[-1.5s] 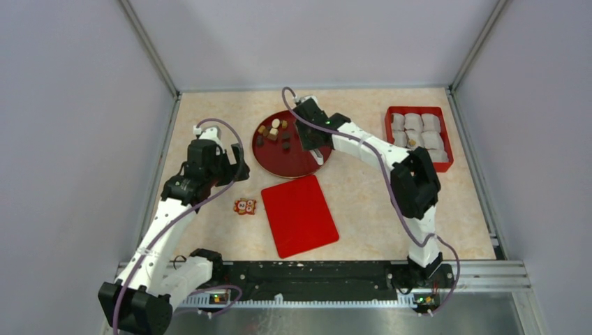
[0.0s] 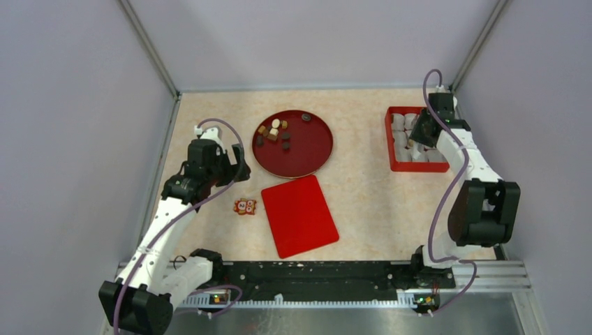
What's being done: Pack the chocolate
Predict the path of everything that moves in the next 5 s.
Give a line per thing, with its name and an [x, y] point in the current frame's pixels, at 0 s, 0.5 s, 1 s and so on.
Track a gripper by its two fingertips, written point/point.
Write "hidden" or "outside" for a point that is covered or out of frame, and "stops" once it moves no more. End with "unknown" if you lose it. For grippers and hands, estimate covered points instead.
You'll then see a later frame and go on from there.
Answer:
metal tongs: [415, 137] [414, 135] [413, 133] [413, 133] [413, 133] [391, 126] [357, 127] [328, 138] [319, 137] [315, 135] [348, 135]
dark oval chocolate: [306, 118] [306, 118] [306, 118] [306, 118] [306, 118] [306, 118] [306, 118] [306, 118] [306, 118] [306, 118] [342, 117]
robot's right gripper: [414, 138]/[420, 140] [413, 131]/[419, 133] [413, 131]/[419, 133] [413, 131]/[419, 133] [412, 131]/[419, 133] [414, 116]/[418, 118] [330, 143]/[335, 142] [319, 144]/[326, 143] [317, 137]/[325, 135] [311, 135]/[318, 134] [314, 137]/[319, 137]

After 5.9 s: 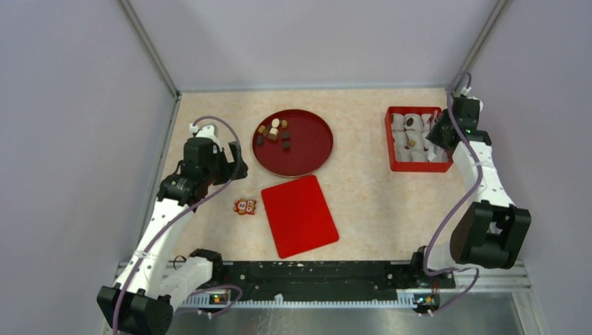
metal tongs: [433, 136] [431, 133] [429, 133] [428, 133] [427, 129] [425, 121] [325, 142] [310, 159] [305, 162] stops
robot's right gripper: [429, 136]/[434, 139] [429, 136]/[433, 139] [428, 131]/[433, 133] [428, 130]/[433, 133] [428, 129]/[434, 132] [424, 121]/[429, 124] [322, 144]/[327, 144] [306, 162]/[311, 160] [300, 164]/[306, 162] [296, 164]/[304, 160] [296, 161]/[302, 159]

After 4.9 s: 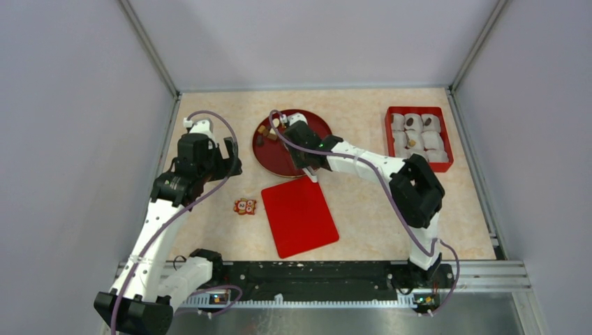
metal tongs: [300, 161] [324, 141] [431, 148] [432, 153] [432, 153] [432, 152] [427, 148] [369, 137] [320, 163] [313, 161] [307, 160]
dark round chocolate: [287, 145] [308, 120] hidden hidden hidden hidden [431, 142] hidden [431, 142] stops
robot's right gripper: [296, 161]/[302, 159] [321, 145]/[327, 143] [428, 144]/[434, 147] [430, 153]/[436, 156] [430, 150]/[436, 154] [429, 150]/[437, 155] [434, 147]/[435, 147] [364, 138]/[366, 138] [318, 165]/[322, 163] [310, 163]/[317, 160] [303, 162]/[310, 159]

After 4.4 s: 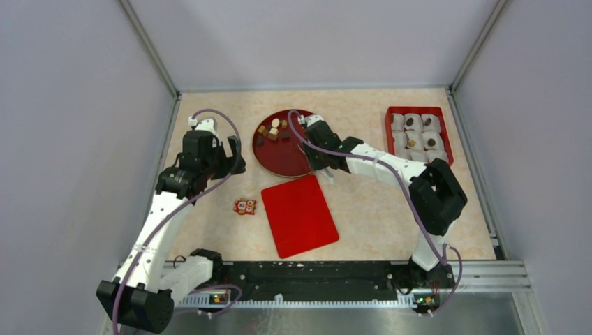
metal tongs: [314, 161] [307, 160] [303, 158] [302, 158] [325, 148] [356, 135] [390, 144] [412, 157] [428, 166] [429, 164] [431, 161]
dark square chocolate: [286, 136] [286, 136] [286, 136] [286, 136] [312, 121] [346, 102] hidden hidden hidden hidden hidden
robot's left gripper: [217, 168]/[243, 162] [218, 169]/[244, 163] [217, 168]/[244, 162] [216, 168]/[243, 162] [216, 167]/[243, 161] [219, 166]/[245, 159] [222, 164]/[248, 159] [233, 153]/[258, 151] [241, 144]/[265, 143] [240, 136]/[264, 132] [241, 135]/[264, 129]
robot's right gripper: [311, 163]/[318, 160] [304, 163]/[311, 159] [298, 160]/[307, 156] [300, 160]/[306, 157] [304, 157]/[310, 154] [346, 137]/[353, 136] [411, 153]/[418, 155] [416, 167]/[423, 170] [422, 166]/[429, 169] [421, 163]/[428, 167] [427, 158]/[433, 162]

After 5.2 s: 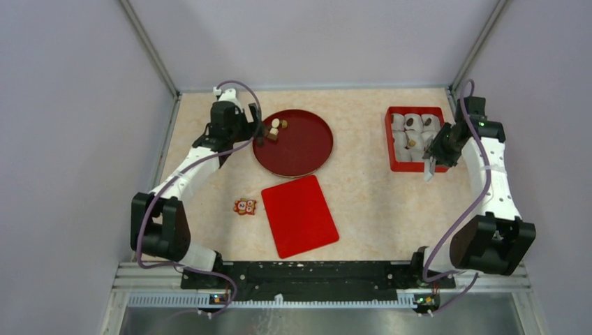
metal tongs: [431, 160] [436, 163] [439, 165] [439, 165] [439, 165] [439, 165] [439, 165] [443, 158] [445, 141] [400, 126] [362, 132]
robot's left gripper: [240, 130]/[263, 125] [236, 121]/[261, 118] [237, 122]/[262, 118] [236, 121]/[261, 118] [236, 121]/[261, 118] [236, 121]/[261, 118] [236, 120]/[261, 117] [235, 119]/[260, 117] [235, 118]/[260, 116] [233, 120]/[258, 116] [233, 105]/[258, 99]
robot's right gripper: [427, 158]/[434, 163] [427, 161]/[434, 165] [439, 162]/[445, 166] [438, 163]/[445, 167] [438, 162]/[445, 167] [438, 161]/[445, 167] [438, 162]/[445, 167] [438, 160]/[446, 166] [447, 144]/[449, 145] [388, 112]/[391, 112] [361, 134]/[363, 134]

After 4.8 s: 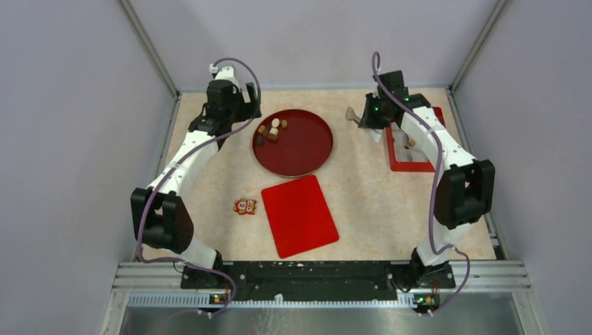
metal tongs: [364, 125] [360, 141] [356, 158] [352, 164] stops
robot's left gripper: [233, 111]/[258, 106] [243, 113]/[266, 107] [244, 161]/[266, 152] [240, 174]/[264, 166] [252, 223]/[275, 217] [268, 224]/[288, 217] [272, 223]/[292, 217] [275, 221]/[294, 217] [259, 216]/[281, 209] [267, 219]/[288, 212] [272, 226]/[291, 219]
robot's right gripper: [361, 126]/[364, 126] [355, 141]/[358, 141] [344, 159]/[362, 162] [330, 171]/[352, 171] [327, 211]/[348, 209] [316, 211]/[336, 210] [312, 211]/[331, 212] [308, 202]/[324, 205] [312, 211]/[331, 212] [307, 204]/[324, 206] [314, 206]/[330, 209]

